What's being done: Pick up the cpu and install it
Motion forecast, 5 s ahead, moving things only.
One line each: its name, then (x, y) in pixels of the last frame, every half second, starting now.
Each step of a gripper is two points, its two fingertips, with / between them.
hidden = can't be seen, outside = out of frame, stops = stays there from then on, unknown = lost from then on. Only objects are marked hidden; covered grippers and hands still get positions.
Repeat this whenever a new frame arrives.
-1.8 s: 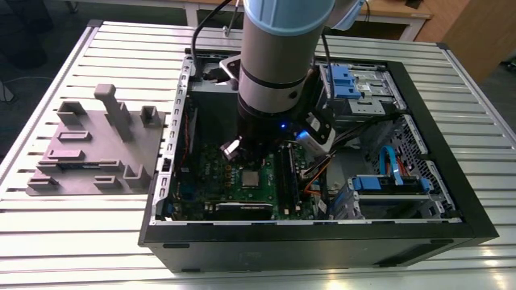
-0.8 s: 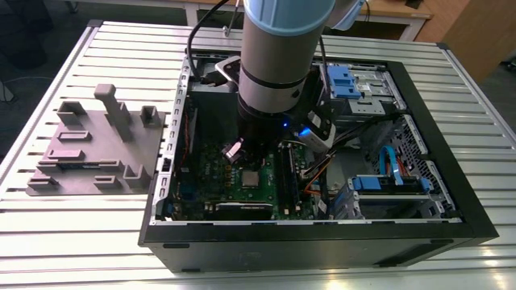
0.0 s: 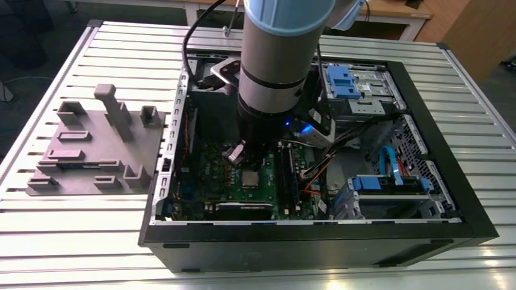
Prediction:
gripper: (256, 168)/(256, 168) (256, 167)/(256, 167) (256, 159)/(256, 159) (258, 153)/(258, 153) (263, 153)/(263, 153) (268, 154)/(267, 154) (269, 154)/(269, 154) (268, 154)/(268, 154) (269, 152)/(269, 152) (270, 150)/(270, 151) (272, 148)/(272, 148)

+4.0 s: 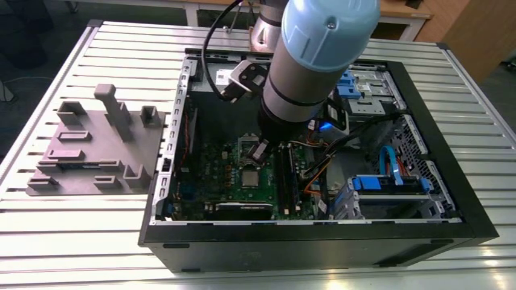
gripper: (269, 152)/(269, 152) (270, 150)/(270, 151) (272, 148)/(272, 148) (273, 144)/(273, 144) (273, 143)/(273, 143) (273, 142)/(273, 142) stops

